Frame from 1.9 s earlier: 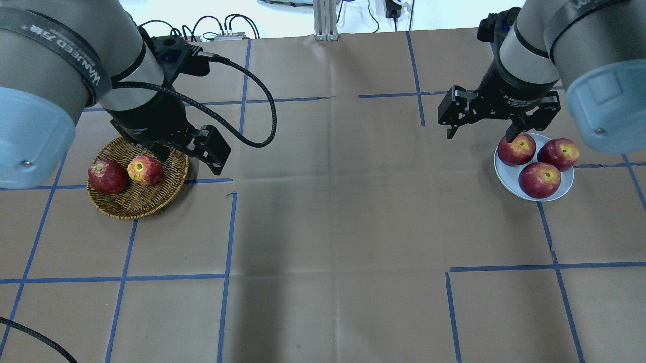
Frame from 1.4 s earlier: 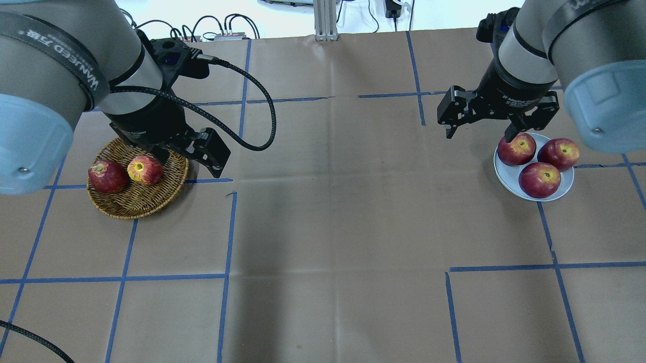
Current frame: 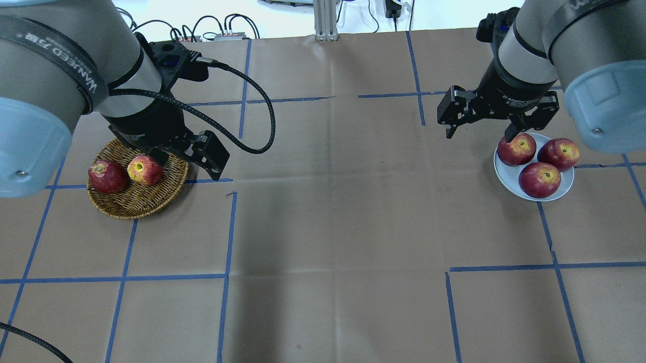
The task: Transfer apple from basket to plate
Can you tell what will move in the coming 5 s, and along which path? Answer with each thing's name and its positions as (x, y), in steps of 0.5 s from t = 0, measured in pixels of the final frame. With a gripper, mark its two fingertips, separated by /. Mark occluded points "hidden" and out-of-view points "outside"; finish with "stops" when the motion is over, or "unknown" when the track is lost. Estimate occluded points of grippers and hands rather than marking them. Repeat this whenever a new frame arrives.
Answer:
red-yellow apple: (145, 170) (145, 170) (145, 170) (145, 170) (145, 170) (145, 170) (145, 170) (145, 170) (145, 170) (144, 171) (157, 157)
robot's left gripper: (168, 163)/(217, 175) (141, 162)/(185, 182) (83, 176)/(119, 195) (66, 181)/(99, 198) (68, 195)/(98, 210) (98, 186)/(125, 199) (114, 163)/(140, 177) (124, 157)/(150, 171) (132, 161)/(156, 175) (139, 166)/(160, 177) (147, 162)/(160, 171)

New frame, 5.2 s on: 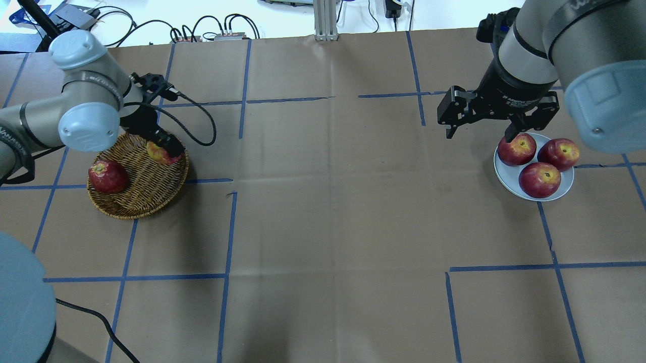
red-yellow apple: (164, 150) (235, 139) (273, 150) (308, 163) (330, 172) stops
robot's left gripper: (161, 149)/(176, 157) (228, 135)/(248, 141) (289, 152)/(310, 156) (316, 164)/(336, 168) (321, 170)/(341, 173) (316, 170)/(347, 175) (310, 153)/(346, 159) (246, 108)/(292, 114) (163, 97)/(216, 105) (148, 103)/(199, 108) (150, 117)/(201, 124)
robot's right gripper: (450, 132)/(504, 136) (450, 132)/(504, 136) (451, 132)/(505, 136) (451, 132)/(505, 136) (451, 132)/(504, 136) (451, 132)/(504, 136) (451, 132)/(504, 136) (451, 131)/(505, 135) (439, 120)/(491, 125) (370, 119)/(417, 121) (320, 143)/(362, 142)

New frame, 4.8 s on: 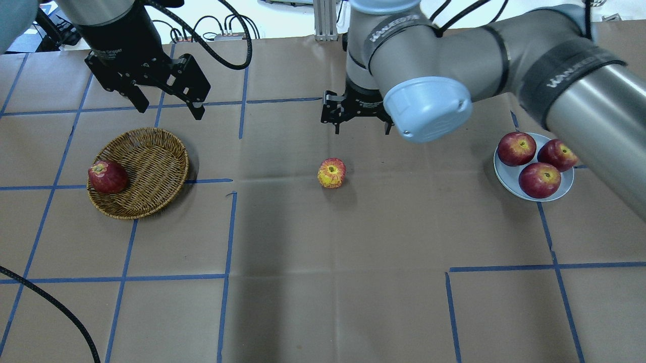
red-yellow apple: (332, 173) (332, 173) (332, 173) (333, 174) (337, 170) (353, 141) (435, 112) (541, 109) (564, 128) (555, 143) (555, 145)
robot's left gripper: (149, 113)/(200, 119) (151, 120)/(201, 127) (155, 121)/(204, 129) (156, 116)/(205, 125) (153, 114)/(203, 123) (153, 115)/(202, 124) (152, 116)/(201, 126) (152, 120)/(202, 129) stops
robot's right gripper: (331, 133)/(375, 133) (316, 157)/(355, 155) (317, 162)/(353, 159) (321, 168)/(354, 166) (325, 168)/(348, 167) (334, 141)/(356, 140) (425, 105)/(451, 102) (532, 106)/(556, 99) (547, 130)/(568, 124) (539, 141)/(560, 136) (540, 143)/(562, 137)

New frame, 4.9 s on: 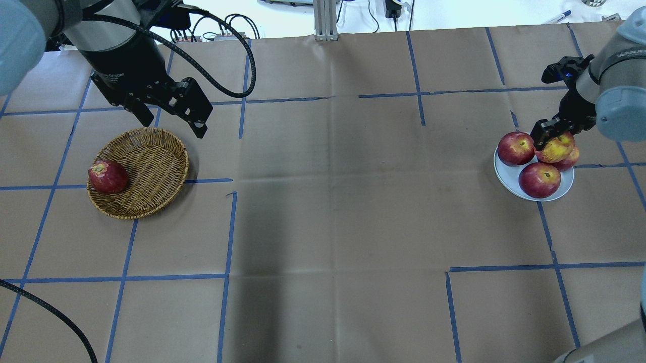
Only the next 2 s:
robot's right gripper: (540, 143)/(561, 138) (539, 136)/(577, 126) (520, 118)/(565, 109) (464, 123)/(516, 119) (451, 131)/(505, 126)

